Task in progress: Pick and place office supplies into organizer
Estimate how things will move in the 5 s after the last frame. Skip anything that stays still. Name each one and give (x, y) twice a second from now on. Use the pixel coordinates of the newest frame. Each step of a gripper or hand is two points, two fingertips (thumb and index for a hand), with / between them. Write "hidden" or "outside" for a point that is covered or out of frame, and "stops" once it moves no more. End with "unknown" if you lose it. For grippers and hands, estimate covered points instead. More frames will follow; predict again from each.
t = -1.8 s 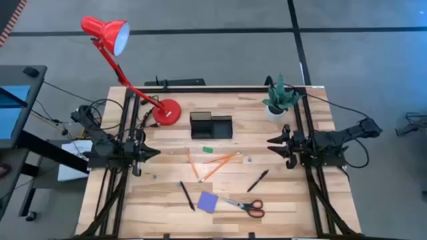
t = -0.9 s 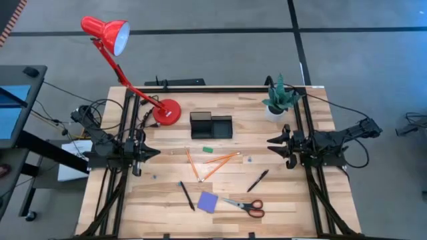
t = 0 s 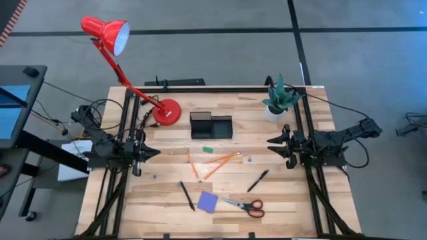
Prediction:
robot's left gripper: (161, 153)/(161, 153) (161, 153)/(161, 153) (160, 152)/(160, 152) (160, 152)/(160, 152) (160, 147)/(160, 147) (158, 136)/(159, 140) stops
robot's right gripper: (267, 147)/(267, 142) (267, 147)/(267, 142) (267, 147)/(267, 141) (269, 139)/(269, 133) (269, 139)/(269, 133) (261, 137)/(262, 127) (240, 148)/(240, 139) (237, 156)/(237, 149) (235, 159)/(235, 153) (234, 157)/(234, 155) (229, 156)/(229, 156)

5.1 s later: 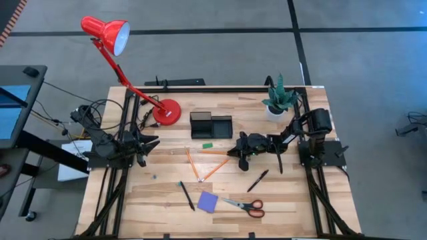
robot's left gripper: (159, 137)/(160, 141) (161, 132)/(162, 136) (182, 131)/(183, 136) (198, 145)/(198, 150) (200, 147)/(201, 154) (201, 150)/(202, 156) (199, 152)/(200, 156) (203, 156)/(203, 156) stops

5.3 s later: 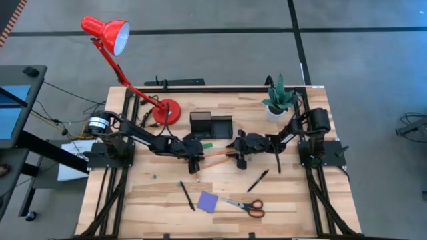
orange pencil: (218, 153) (217, 153) (217, 153) (216, 153) (216, 154) (217, 158) (218, 161) (217, 142) (216, 116) (199, 108) (181, 107)
black desk organizer: (211, 126) (210, 126) (207, 126) (201, 125) stops
robot's left gripper: (201, 154)/(202, 158) (200, 153)/(201, 156) (203, 152)/(204, 155) (198, 136)/(199, 139) (194, 135)/(195, 138) (194, 134)/(195, 137) (192, 131)/(194, 134) (192, 129)/(194, 133) (171, 100)/(174, 103) (161, 95)/(164, 98) (160, 97)/(164, 100)
robot's right gripper: (225, 153)/(226, 147) (224, 155)/(224, 150) (220, 156)/(220, 152) (213, 159)/(213, 155) (214, 158)/(214, 156) (213, 160)/(213, 160) (211, 161)/(211, 161) (206, 153)/(206, 153) (211, 112)/(211, 112) (190, 106)/(190, 106) (174, 103)/(174, 103)

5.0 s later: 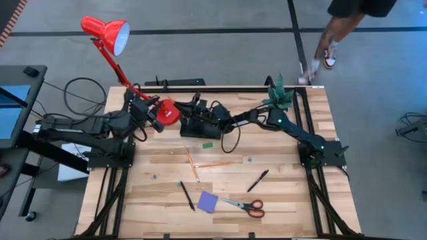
orange pencil: (181, 107) (174, 115) (168, 122) (168, 123) (169, 125) (169, 126) (169, 126) (169, 126) (170, 125) (171, 124) (173, 123)
hand on the left: outside outside (321, 9)/(313, 15) (328, 12)/(320, 17) (335, 15)/(326, 20) (338, 17)/(329, 20) (335, 15)/(327, 18) (334, 14)/(326, 17) (336, 15)/(327, 18) stops
hand on the right: outside outside (410, 47)/(408, 53) (411, 56)/(409, 62) (412, 65)/(409, 71) (411, 68)/(408, 74) (405, 62)/(402, 68) (402, 59)/(400, 65) (404, 60)/(401, 66) (406, 61)/(403, 67) (408, 62)/(404, 68)
robot's left gripper: (160, 97)/(164, 100) (158, 96)/(161, 99) (158, 98)/(161, 101) (155, 110)/(158, 112) (154, 122)/(160, 124) (160, 119)/(165, 120) (162, 123)/(168, 124) (166, 124)/(172, 125) (169, 124)/(174, 125) (172, 124)/(173, 124) (182, 122)/(182, 122)
robot's right gripper: (174, 103)/(174, 103) (173, 102)/(173, 102) (171, 106)/(171, 106) (170, 121)/(171, 116) (187, 134)/(187, 129) (192, 134)/(193, 129) (192, 135)/(193, 129) (192, 135)/(193, 129) (192, 135)/(193, 129) (192, 135)/(193, 129) (196, 136)/(197, 131)

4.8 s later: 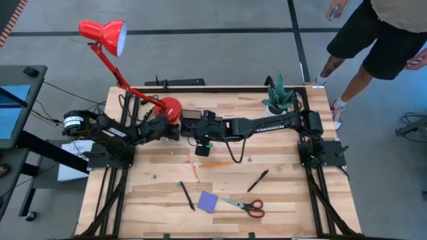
orange pencil: (171, 124) (174, 119) (177, 106) (195, 103) (205, 103) (205, 109) (202, 115) stops
hand on the left: (338, 17)/(330, 20) (338, 17)/(329, 21) (338, 18)/(329, 21) (338, 20)/(329, 23) (344, 24)/(334, 26) (342, 16)/(332, 19) (330, 6)/(320, 7) outside outside outside outside
hand on the right: (408, 62)/(404, 67) (408, 62)/(405, 68) (409, 63)/(406, 69) (411, 65)/(408, 71) (416, 68)/(413, 74) (409, 63)/(407, 69) (360, 42)/(360, 49) (310, 19)/(314, 25) outside outside outside
robot's left gripper: (180, 124)/(180, 124) (179, 117)/(180, 117) (179, 108)/(179, 109) (205, 102)/(205, 102) (209, 101)/(209, 101) (209, 106)/(210, 107) (208, 105)/(210, 107) (207, 106)/(211, 110) (197, 108)/(202, 113) (189, 140)/(190, 147) (199, 152)/(201, 158)
robot's right gripper: (193, 135)/(194, 130) (198, 134)/(199, 130) (201, 124)/(203, 119) (221, 139)/(222, 135) (220, 149)/(221, 144) (220, 147)/(220, 143) (220, 148)/(220, 143) (220, 148)/(220, 144) (224, 152)/(225, 148) (229, 173)/(229, 169) (223, 168)/(223, 164)

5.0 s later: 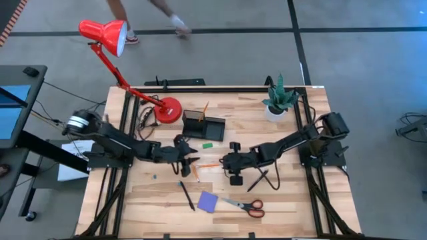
orange pencil: (213, 165) (213, 165) (213, 165) (213, 164) (213, 162) (213, 161) (210, 152) (198, 132) (187, 122) stops
robot's left gripper: (199, 152)/(201, 158) (208, 161)/(209, 167) (204, 163)/(205, 169) (205, 163)/(206, 169) (205, 165)/(206, 166) (208, 164)/(208, 164) (207, 155)/(207, 155) (189, 136)/(189, 137) (183, 127)/(184, 127) stops
robot's right gripper: (223, 168)/(223, 164) (224, 166)/(224, 162) (224, 165)/(224, 161) (224, 168)/(224, 163) (224, 168)/(224, 163) (223, 161)/(223, 157) (216, 156)/(217, 151) (228, 162)/(227, 157) (219, 154)/(220, 149) (203, 122)/(205, 118) (208, 121)/(207, 118)

